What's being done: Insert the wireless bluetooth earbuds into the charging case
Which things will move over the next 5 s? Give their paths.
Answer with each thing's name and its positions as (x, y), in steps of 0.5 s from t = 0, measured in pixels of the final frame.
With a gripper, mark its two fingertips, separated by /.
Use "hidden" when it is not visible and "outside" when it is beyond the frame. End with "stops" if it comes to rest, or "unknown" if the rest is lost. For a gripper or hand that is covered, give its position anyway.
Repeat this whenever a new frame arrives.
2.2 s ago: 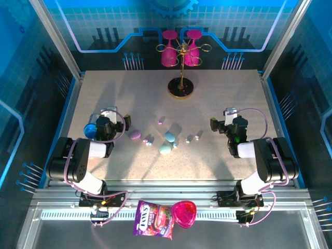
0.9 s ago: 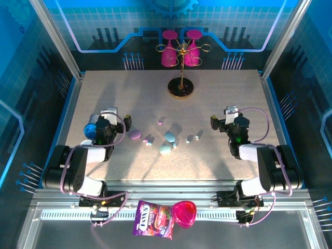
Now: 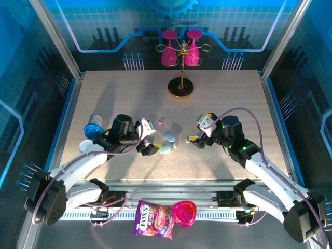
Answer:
mint green charging case: (165, 149) (165, 149) (165, 149) (166, 149) (169, 143) (174, 136) (177, 133) (179, 127) (181, 121) (181, 117) (181, 118)
robot's left gripper: (152, 129)/(160, 145) (160, 143)/(162, 154) (161, 147)/(162, 156) (162, 148)/(163, 154) (164, 142)/(165, 148) (170, 134)/(171, 141) (174, 133)/(174, 140) (173, 125)/(176, 142) (172, 113)/(179, 132) (176, 112)/(179, 127) (179, 114)/(181, 125)
robot's right gripper: (191, 135)/(203, 118) (191, 142)/(201, 124) (192, 142)/(202, 124) (192, 142)/(202, 124) (197, 128)/(212, 120) (189, 131)/(195, 136) (179, 134)/(181, 137) (179, 130)/(179, 132) (183, 119)/(182, 121) (186, 118)/(185, 120) (186, 118)/(185, 120)

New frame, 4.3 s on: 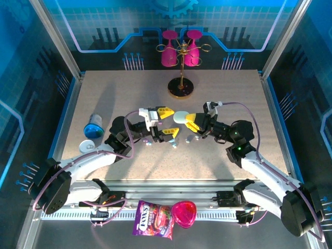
mint green charging case: (182, 117) (181, 117) (181, 118) (181, 119) (180, 120) (180, 121) (178, 123) (177, 122) (177, 121) (177, 120) (172, 109)
robot's left gripper: (174, 112)/(178, 128) (178, 113)/(181, 124) (179, 114)/(181, 126) (180, 115)/(182, 126) (181, 116)/(182, 127) (181, 118)/(182, 126) (179, 122)/(180, 129) (176, 124)/(177, 130) (177, 123)/(178, 129) (177, 123)/(178, 129) (171, 110)/(173, 116)
robot's right gripper: (187, 118)/(185, 119) (186, 118)/(185, 120) (186, 118)/(185, 120) (185, 119)/(184, 121) (185, 119)/(183, 121) (185, 120)/(184, 122) (191, 121)/(191, 122) (184, 131)/(194, 116) (180, 127)/(193, 114) (184, 116)/(198, 106) (198, 104)/(212, 103)

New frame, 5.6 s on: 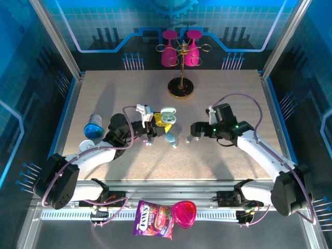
robot's right gripper: (193, 130)/(209, 130) (192, 134)/(202, 134) (193, 132)/(200, 132) (192, 136)/(199, 136) (191, 138)/(196, 139) (191, 138)/(197, 138) (191, 136)/(197, 136) (191, 138)/(196, 138) (188, 137)/(193, 137) (189, 138)/(193, 138) (191, 138)/(193, 138)

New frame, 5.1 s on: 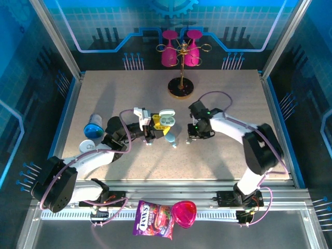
mint green earbud: (194, 139) (195, 127) (189, 121) (182, 119) (177, 119) (172, 118) (169, 118) (169, 119) stops
robot's right gripper: (192, 136)/(194, 136) (194, 123)/(195, 124) (189, 117)/(189, 118) (182, 115)/(182, 116) (178, 115)/(178, 116) (171, 113)/(171, 114) (169, 114)/(169, 115) stops

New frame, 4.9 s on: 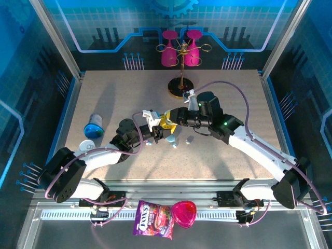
robot's left gripper: (172, 119)/(175, 125) (173, 120)/(175, 125) (172, 120)/(175, 125) (172, 119)/(175, 124) (170, 115)/(173, 121) stops
robot's right gripper: (168, 116)/(169, 116) (167, 116)/(170, 117) (168, 116)/(171, 117) (168, 116)/(174, 117) (186, 124)/(196, 122) (192, 144)/(202, 146) (183, 145)/(190, 148) (182, 140)/(189, 143) (181, 137)/(188, 140) (181, 136)/(187, 139) (181, 135)/(185, 137)

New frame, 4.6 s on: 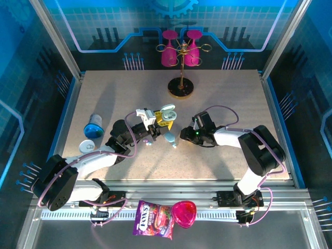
robot's right gripper: (181, 136)/(187, 138) (181, 135)/(185, 136) (180, 132)/(185, 134) (176, 132)/(183, 132) (177, 135)/(182, 136) (177, 136)/(181, 137) (177, 137)/(181, 137) (177, 140)/(181, 140) (179, 141)/(181, 141) (186, 134)/(189, 134) (186, 121)/(189, 120)

